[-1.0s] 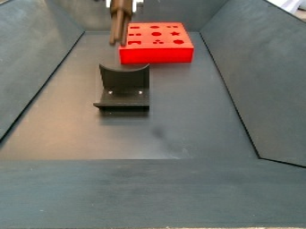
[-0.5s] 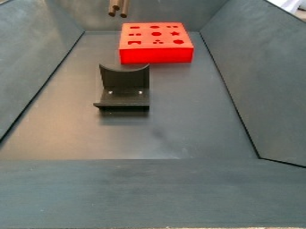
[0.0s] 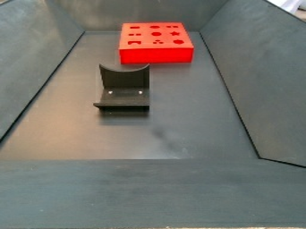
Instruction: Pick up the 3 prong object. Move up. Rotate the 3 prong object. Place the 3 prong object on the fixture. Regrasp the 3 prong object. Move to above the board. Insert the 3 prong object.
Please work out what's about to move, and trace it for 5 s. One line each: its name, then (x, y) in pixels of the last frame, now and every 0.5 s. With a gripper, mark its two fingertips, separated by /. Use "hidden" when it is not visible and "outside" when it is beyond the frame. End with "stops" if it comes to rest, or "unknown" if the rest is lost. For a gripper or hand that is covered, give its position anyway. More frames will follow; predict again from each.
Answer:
brown three-prong peg: hidden hidden hidden hidden hidden hidden (160, 1) (159, 5) (158, 9) (157, 13) (158, 17)
gripper: outside outside outside outside outside outside outside outside (153, 1)/(162, 4) (153, 8)/(161, 11) (152, 13)/(159, 16)

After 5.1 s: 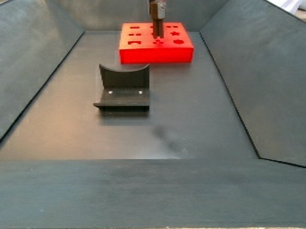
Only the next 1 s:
brown three-prong peg: (158, 18) (158, 23) (157, 28)
gripper: (152, 13)/(160, 16) (153, 18)/(160, 21) (151, 23)/(159, 27)

